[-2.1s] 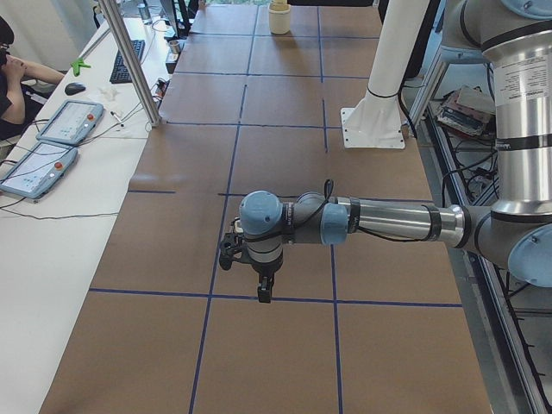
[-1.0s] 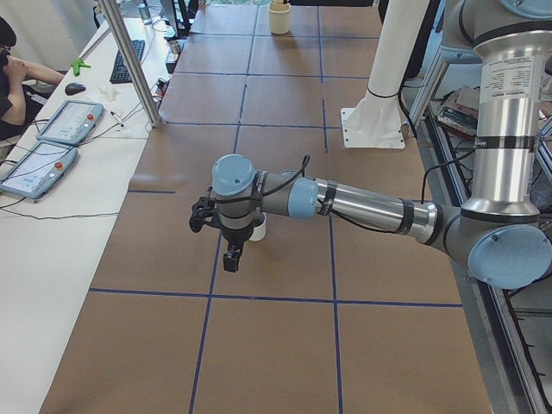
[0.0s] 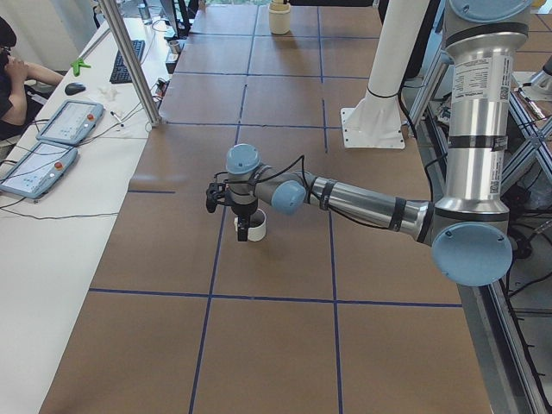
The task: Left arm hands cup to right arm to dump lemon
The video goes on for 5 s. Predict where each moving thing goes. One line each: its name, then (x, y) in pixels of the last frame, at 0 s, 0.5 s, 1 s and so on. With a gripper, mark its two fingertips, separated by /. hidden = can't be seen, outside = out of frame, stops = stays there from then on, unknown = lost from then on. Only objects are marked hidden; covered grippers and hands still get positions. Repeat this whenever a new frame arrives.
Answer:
white cup with handle: (254, 226) (254, 226) (254, 226) (254, 226) (254, 223) (254, 220) (246, 192) (238, 161) (231, 135) (226, 121) (221, 106)
robot's left gripper: (243, 240)/(246, 216) (246, 242)/(248, 219) (250, 245)/(252, 222) (252, 243)/(254, 222) (252, 236)/(253, 224) (253, 227)/(253, 226) (248, 201)/(248, 200) (237, 164)/(237, 164) (229, 137)/(229, 136) (222, 122)/(222, 121) (220, 106)/(220, 105)
robot's right gripper: (286, 8)/(283, 1) (286, 8)/(283, 1) (286, 8)/(283, 1) (286, 8)/(284, 1) (286, 8)/(284, 1) (286, 8)/(284, 1) (284, 7)/(281, 0) (273, 8)/(269, 2) (250, 19)/(245, 11) (239, 46)/(235, 36) (242, 79)/(239, 68)

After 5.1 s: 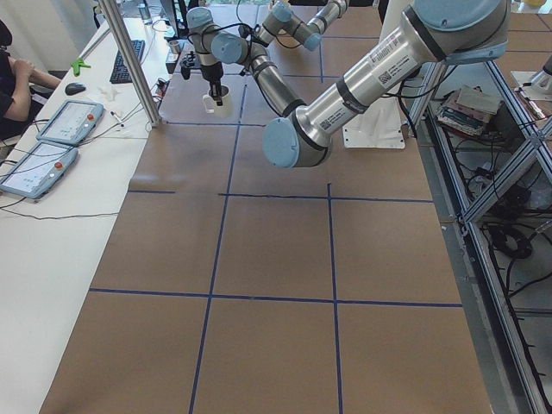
white cup with handle: (220, 103) (221, 99) (223, 95) (227, 93) (232, 92) (237, 92) (240, 91) (243, 90) (245, 88) stops
robot's left gripper: (220, 104)/(220, 104) (219, 102)/(219, 102) (224, 99)/(224, 98) (228, 97)/(228, 96) (236, 96)/(236, 96) (239, 96)/(239, 95) (242, 95)/(242, 94) (244, 95)/(244, 94) (246, 93)/(246, 92) (249, 93)/(249, 92) (253, 92)/(253, 91)
robot's right gripper: (244, 84)/(241, 73) (253, 101)/(250, 88) stops

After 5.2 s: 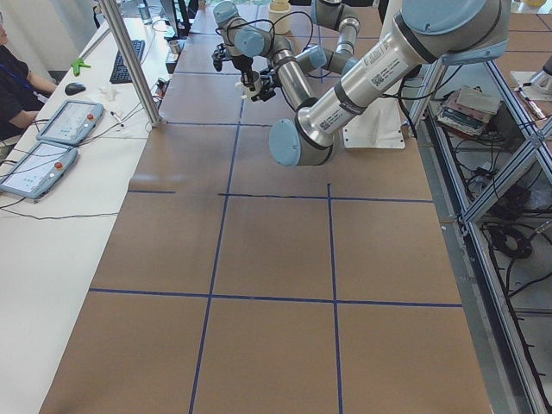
white cup with handle: (249, 85) (249, 85) (250, 82) (253, 72) (256, 63) (260, 52) (264, 40) (268, 28) (272, 17) (272, 8) (272, 2)
robot's left gripper: (253, 91)/(253, 91) (254, 92)/(254, 91) (255, 92)/(255, 84) (248, 87)/(246, 71) (231, 117)/(232, 99) (211, 164)/(218, 144) (212, 194)/(221, 173) (216, 204)/(225, 183) (217, 203)/(225, 182) stops
robot's right gripper: (252, 100)/(251, 86) (252, 100)/(251, 87) (253, 100)/(252, 87) (254, 101)/(253, 88) (259, 90)/(257, 79) (261, 68)/(260, 58) (265, 49)/(265, 40) (270, 37)/(269, 33) (270, 26)/(271, 25) (271, 13)/(274, 17) (271, 3)/(275, 14)

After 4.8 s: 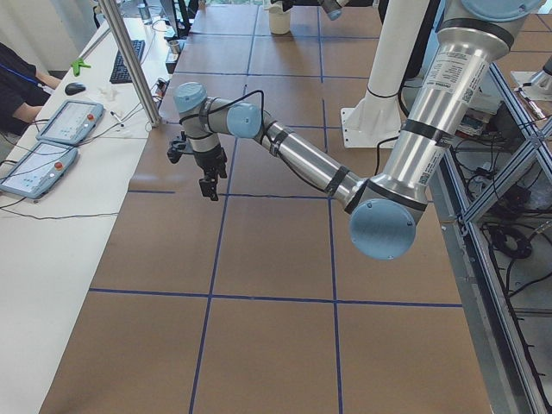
white cup with handle: (272, 3) (274, 2) hidden hidden hidden hidden hidden hidden hidden (256, 3) (250, 17)
robot's right gripper: (271, 6)/(274, 14) outside/(274, 12) outside/(271, 6) outside outside outside outside outside/(271, 1) outside/(264, 0) outside/(259, 9) (247, 18)/(252, 21)

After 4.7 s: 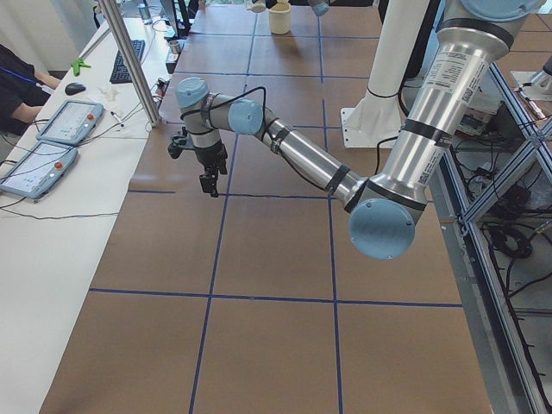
white cup with handle: (256, 3) (246, 24) (239, 44) (238, 61) (238, 75) (237, 87) (238, 95) (239, 99) (241, 103) stops
robot's left gripper: (215, 197)/(224, 176) (215, 195)/(224, 174) (214, 188)/(223, 167) (218, 169)/(224, 150) (225, 146)/(230, 128) (227, 124)/(231, 108) (228, 111)/(229, 96) (234, 108)/(234, 93) (239, 109)/(239, 93) (243, 112)/(244, 97) (243, 115)/(243, 101)
robot's right gripper: (253, 5)/(258, 13) (244, 27)/(247, 27) (240, 63)/(240, 55) (238, 84)/(239, 73) (237, 96)/(236, 83) (236, 106)/(236, 93) (237, 113)/(237, 100) (237, 115)/(239, 102) (240, 118)/(241, 106) stops

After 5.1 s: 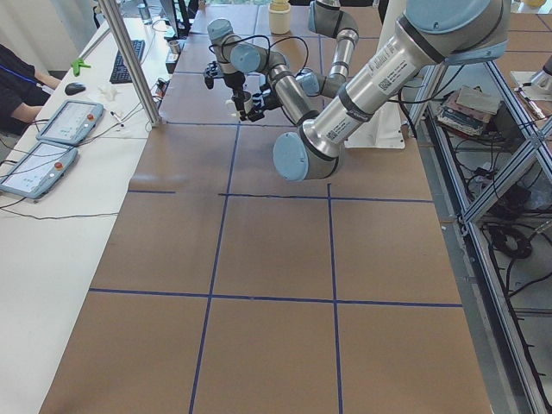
robot's right gripper: (241, 119)/(242, 107) (242, 120)/(243, 108) (243, 120)/(244, 108) (243, 120)/(244, 108) (243, 120)/(244, 107) (243, 120)/(244, 108) (243, 120)/(243, 107) (243, 120)/(243, 107) (244, 121)/(245, 106) (249, 123)/(249, 108) (251, 124)/(251, 109)

